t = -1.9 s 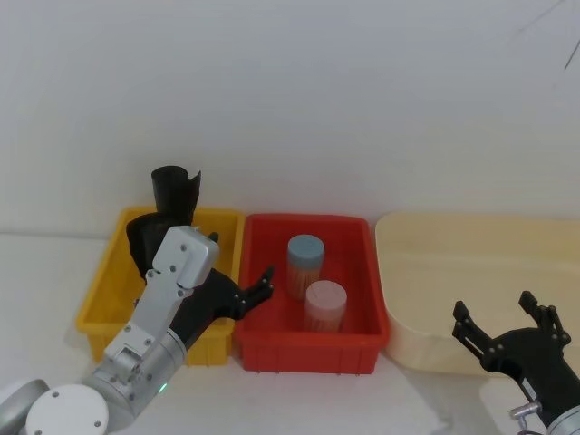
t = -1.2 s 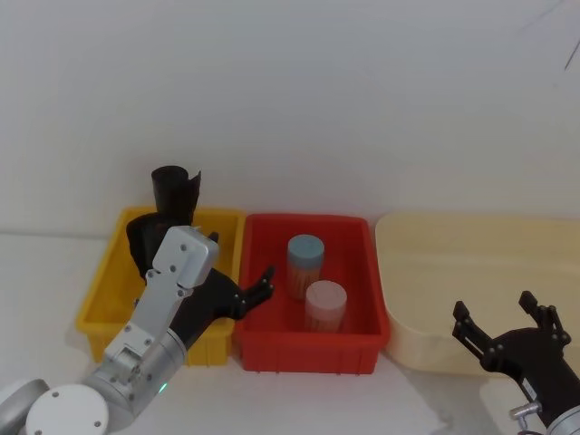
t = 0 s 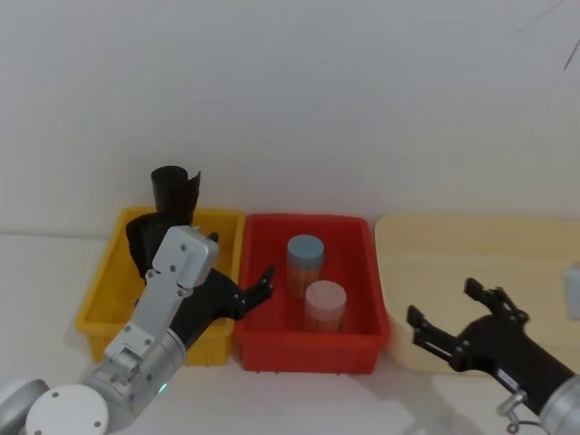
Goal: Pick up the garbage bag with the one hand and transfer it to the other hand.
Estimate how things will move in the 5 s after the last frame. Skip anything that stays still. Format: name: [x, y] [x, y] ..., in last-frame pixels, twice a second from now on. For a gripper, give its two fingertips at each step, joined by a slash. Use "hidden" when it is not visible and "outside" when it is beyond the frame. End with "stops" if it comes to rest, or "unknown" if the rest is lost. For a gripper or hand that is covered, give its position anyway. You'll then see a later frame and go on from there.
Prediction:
pink-lidded toothpick jar: [324, 310] [324, 310] [324, 310] [324, 310] [324, 310] [324, 307] [339, 275] [382, 216] [431, 212] [474, 288] [486, 306]
right gripper: [411, 311]/[469, 284] [362, 306]/[410, 274] [338, 306]/[382, 274] [321, 312]/[364, 278] [304, 317]/[345, 282] [306, 307]/[338, 279] [320, 269]/[351, 243] [363, 208]/[397, 183] [405, 197]/[441, 172] [416, 249]/[457, 218] [422, 271]/[465, 238]

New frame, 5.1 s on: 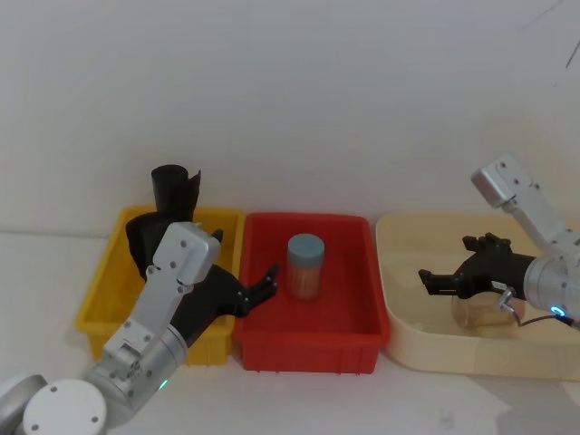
black garbage bag roll: [161, 274] [161, 274] [161, 274] [161, 274] [161, 274] [161, 274] [162, 274] [165, 269] [168, 250] [195, 194] [243, 182]
left gripper: [218, 233]/[275, 267] [222, 225]/[280, 259] [179, 237]/[240, 274] [142, 237]/[205, 271] [105, 237]/[170, 269] [127, 228]/[183, 259] [149, 223]/[193, 251] [163, 229]/[188, 249] [165, 211]/[191, 231] [192, 155]/[219, 169] [241, 143]/[267, 156]

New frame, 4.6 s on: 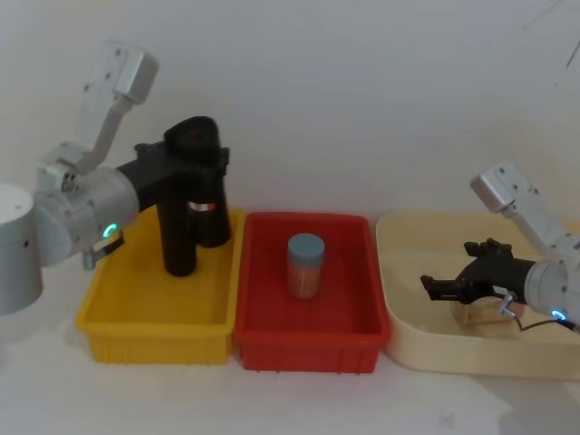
black garbage bag roll: [202, 180] [253, 182] [304, 185] [338, 186] [342, 187] [344, 188] [345, 187] [345, 186] [379, 185] [424, 192] [429, 227]
left gripper: [198, 141]/[226, 155] [252, 143]/[277, 157] [305, 145]/[329, 158] [341, 146]/[363, 160] [346, 146]/[369, 161] [348, 147]/[370, 161] [344, 146]/[374, 163] [336, 145]/[379, 165] stops
right gripper: [423, 280]/[467, 247] [419, 277]/[462, 243] [415, 273]/[458, 240] [396, 259]/[437, 224] [358, 244]/[397, 206] [331, 239]/[367, 202] [324, 234]/[357, 202] [326, 227]/[354, 203] [360, 224]/[386, 203] [408, 227]/[436, 205] [431, 249]/[466, 222]

